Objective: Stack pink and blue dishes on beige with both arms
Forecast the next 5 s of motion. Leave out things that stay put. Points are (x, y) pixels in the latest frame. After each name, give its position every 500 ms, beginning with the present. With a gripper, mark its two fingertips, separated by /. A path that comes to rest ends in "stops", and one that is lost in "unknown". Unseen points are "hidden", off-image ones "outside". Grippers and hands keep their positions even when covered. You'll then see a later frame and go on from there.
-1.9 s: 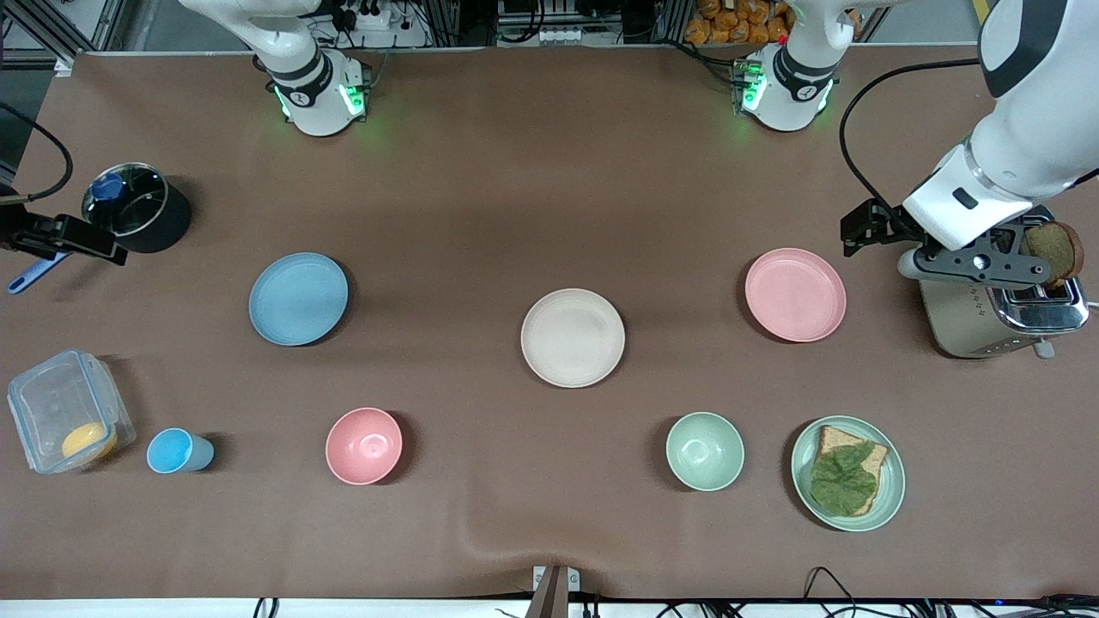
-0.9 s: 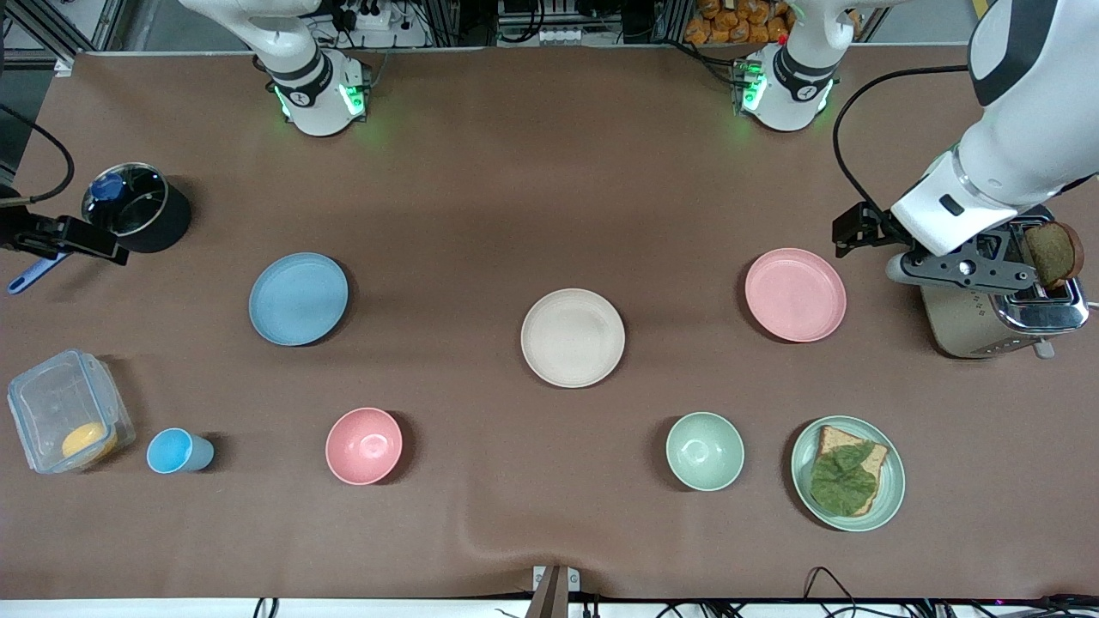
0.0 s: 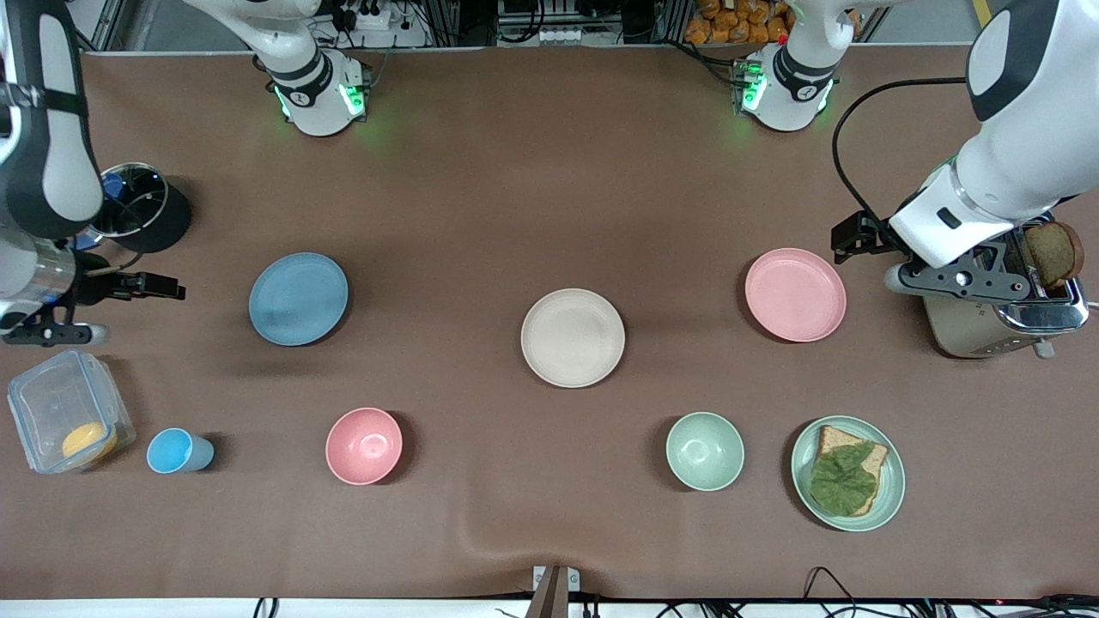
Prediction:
blue plate: (299, 299) (299, 299) (299, 299) (300, 298) (303, 296) (315, 294) (338, 302) (344, 304) (335, 302) stops
pink plate: (795, 295) (795, 295) (795, 295) (795, 295) (795, 295) (794, 295) (791, 293) (787, 293) (782, 296) (748, 308) (647, 327)
robot's left gripper: (839, 258)/(905, 267) (839, 263)/(904, 271) (830, 267)/(891, 277) (837, 321)/(888, 326) (835, 325)/(877, 334) (812, 310)/(849, 321) (820, 306)/(848, 319) (824, 308)/(827, 309) (824, 308)/(826, 309) (812, 324)/(814, 325) (680, 334)/(682, 335)
robot's right gripper: (135, 295)/(183, 294) (200, 296)/(236, 292) (231, 299)/(263, 292) (245, 299)/(274, 288) (262, 297)/(271, 292) (267, 294)/(269, 293) (281, 298)/(284, 297) (301, 298)/(304, 297) (287, 297)/(290, 296) stops

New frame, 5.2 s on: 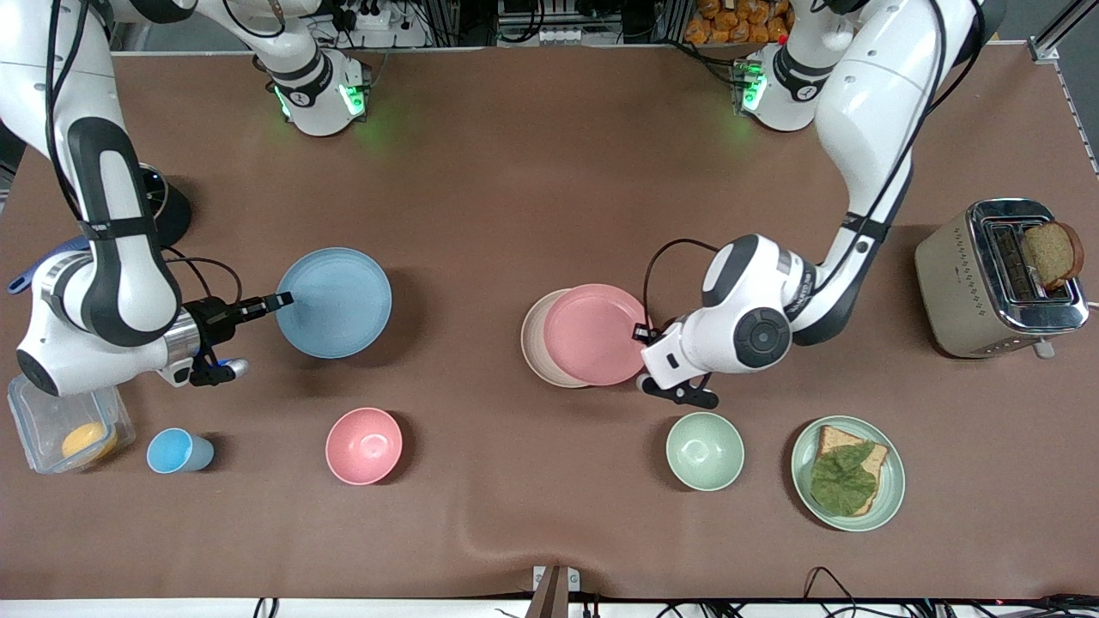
blue plate: (333, 302) (338, 302) (382, 302) (449, 308) (516, 315) (564, 323) (570, 333) stops
pink plate: (594, 335) (574, 336) stops
robot's left gripper: (649, 340)/(651, 340) (620, 338)/(622, 338) (632, 363)/(670, 374) (766, 370)/(828, 378) (867, 317)/(939, 318) (869, 279)/(935, 279) stops
robot's right gripper: (287, 297)/(290, 296) (291, 297)/(294, 296) (333, 293)/(336, 293) (425, 295)/(429, 295) (489, 293)/(493, 293) (524, 306)/(528, 306) (524, 314)/(532, 314) (506, 322)/(540, 325) (409, 331)/(446, 337) (306, 340)/(346, 344) (217, 343)/(265, 345)

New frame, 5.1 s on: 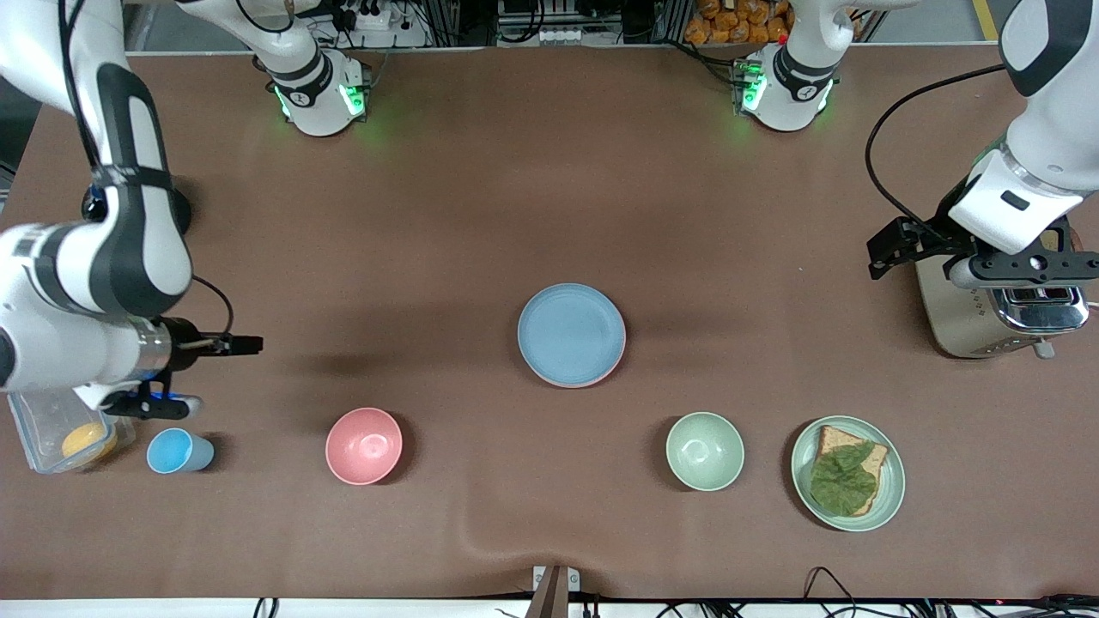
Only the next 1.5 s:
robot's right gripper: (210, 341)/(259, 344) (110, 271)/(169, 276) (79, 243)/(142, 249) (71, 252)/(134, 260)

